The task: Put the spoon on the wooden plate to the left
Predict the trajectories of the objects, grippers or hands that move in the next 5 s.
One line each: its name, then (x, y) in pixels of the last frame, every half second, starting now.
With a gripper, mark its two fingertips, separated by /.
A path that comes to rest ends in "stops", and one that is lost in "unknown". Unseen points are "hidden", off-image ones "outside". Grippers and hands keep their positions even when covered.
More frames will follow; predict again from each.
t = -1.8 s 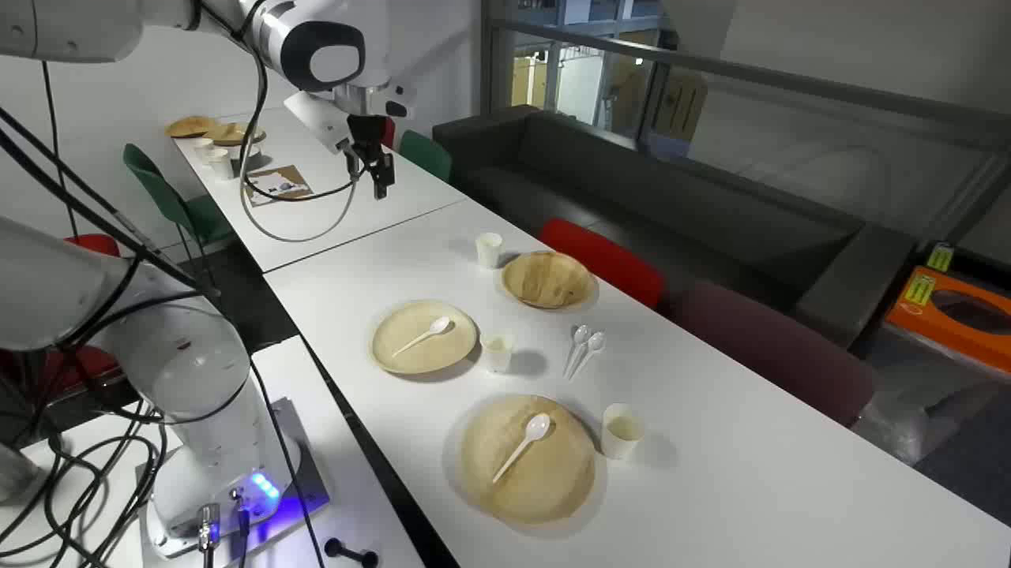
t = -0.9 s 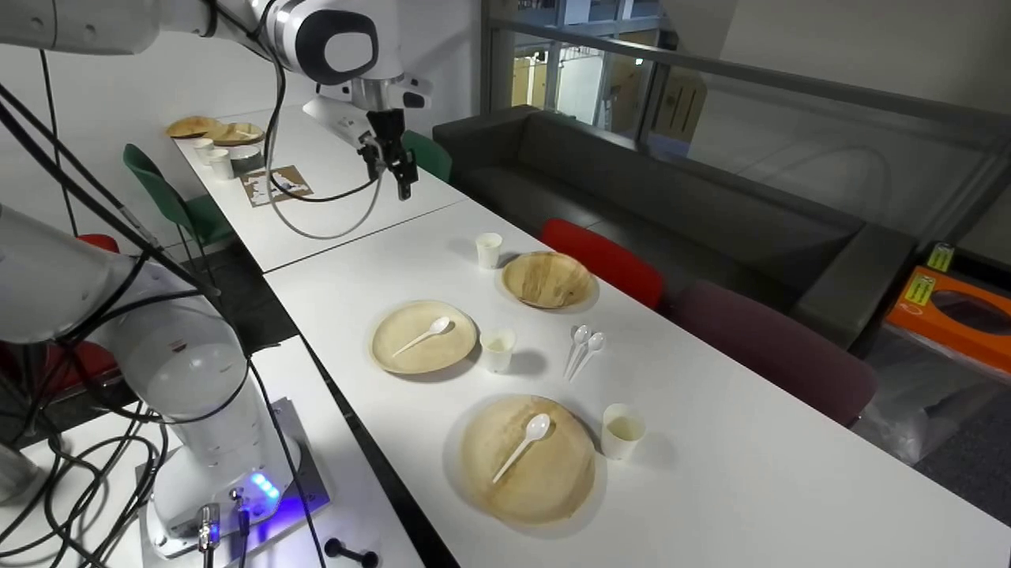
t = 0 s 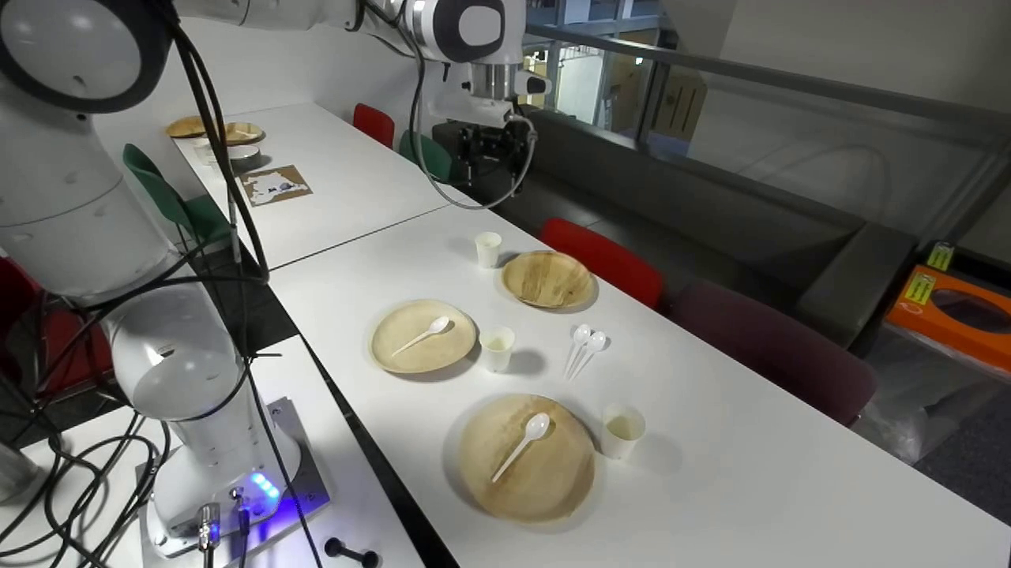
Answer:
gripper: (516, 196)/(477, 187) (517, 199)/(479, 189) (547, 217)/(509, 205) (569, 221)/(531, 209) (594, 250)/(555, 240) (593, 249)/(554, 239) (597, 250)/(558, 241) (616, 300)/(577, 291) (629, 336)/(591, 324) (622, 345)/(585, 333) (619, 353)/(582, 340)

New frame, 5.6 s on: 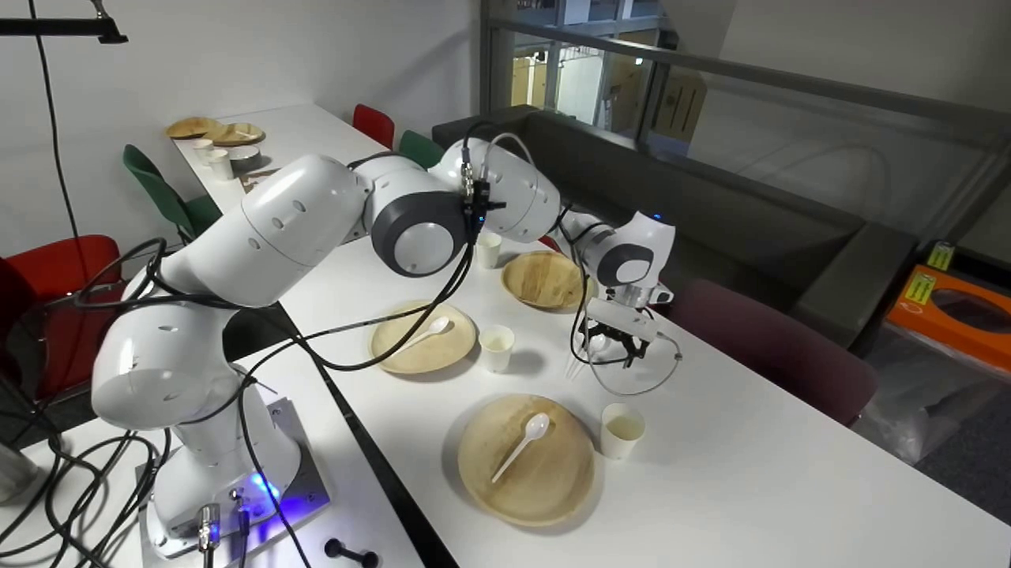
white plastic spoon: (589, 352) (589, 352) (589, 352) (589, 352) (589, 351) (590, 343) (591, 336) (588, 315) (585, 293) (583, 276) (581, 278)
gripper: (624, 367)/(587, 351) (616, 371)/(581, 354) (605, 370)/(584, 359) (595, 364)/(593, 362) (597, 359)/(596, 359) (609, 348)/(607, 347) (593, 340)/(592, 340) (585, 307)/(584, 307) (575, 287)/(574, 286) (589, 280)/(588, 280) (588, 284)/(587, 284)

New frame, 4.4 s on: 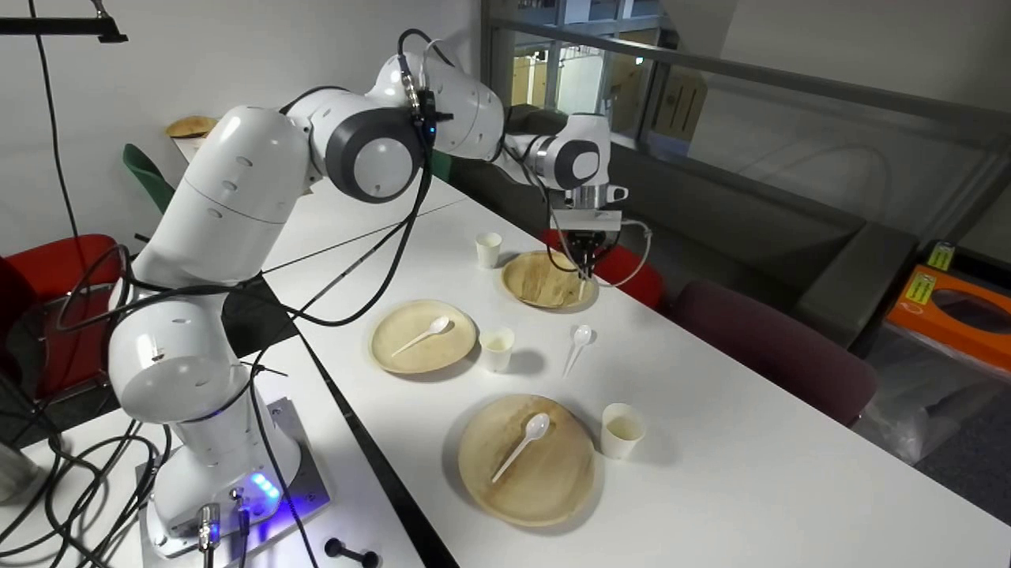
white plastic spoon: (583, 276) (581, 278) (577, 277) (570, 273) (565, 274) (564, 276) (564, 276) (564, 276) (561, 269) (557, 258) (557, 248)
gripper: (587, 281)/(585, 281) (589, 283)/(588, 283) (584, 285)/(583, 286) (579, 278)/(578, 279) (575, 280)/(575, 281) (575, 281)/(575, 281) (575, 281)/(575, 281) (575, 281)/(575, 281) (573, 271)/(573, 271) (568, 256)/(569, 257) (538, 249)/(539, 249)

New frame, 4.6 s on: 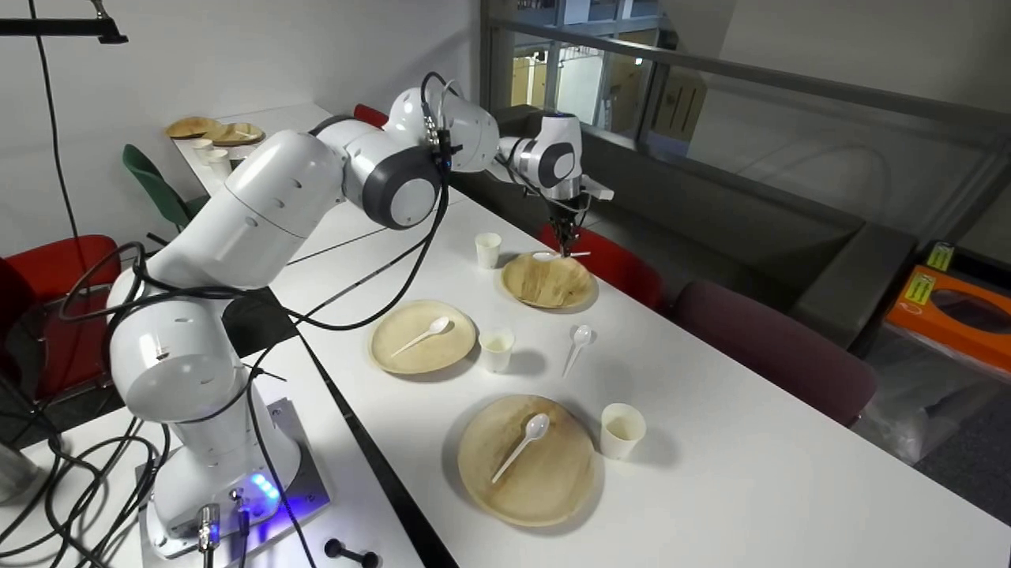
white plastic spoon: (556, 256) (557, 246) (559, 237) (551, 235) (543, 245) (536, 258) (530, 266) (529, 271) (529, 275) (531, 279) (532, 283)
gripper: (566, 256)/(566, 257) (534, 247)/(535, 248) (560, 239)/(561, 240) (558, 230)/(559, 230) (550, 245)/(551, 246) (543, 258)/(544, 258) (536, 265)/(537, 266) (536, 272)/(537, 273) (536, 274)/(537, 274) (538, 278)/(538, 279) (537, 283)/(538, 283)

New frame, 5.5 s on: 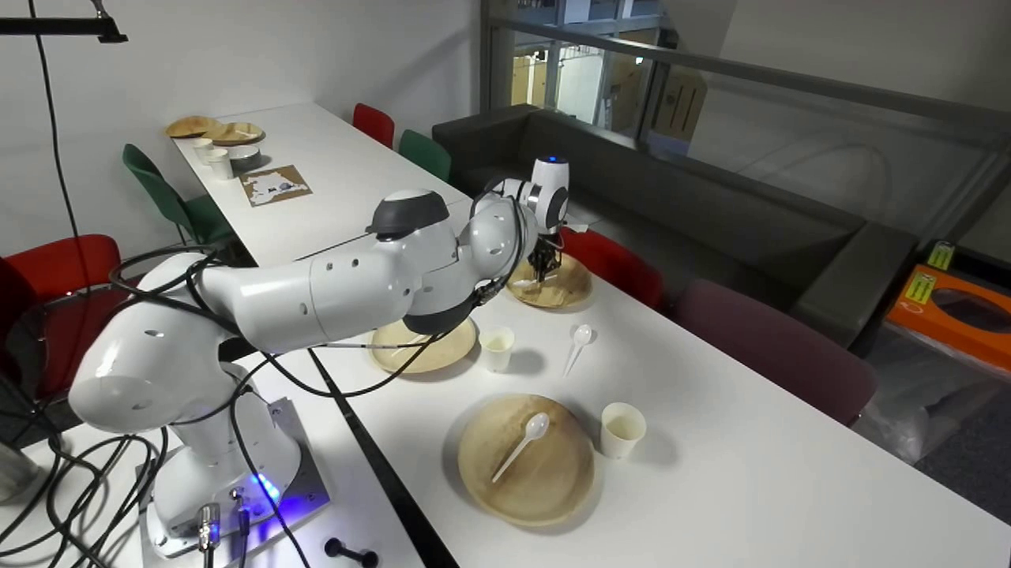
gripper: (539, 282)/(539, 282) (539, 282)/(540, 283) (537, 282)/(541, 285) (530, 275)/(546, 287) (525, 239)/(546, 255) (519, 204)/(535, 222) (501, 185)/(503, 206) (496, 183)/(483, 201) (491, 195)/(468, 209) (505, 196)/(472, 205) (535, 200)/(495, 203)

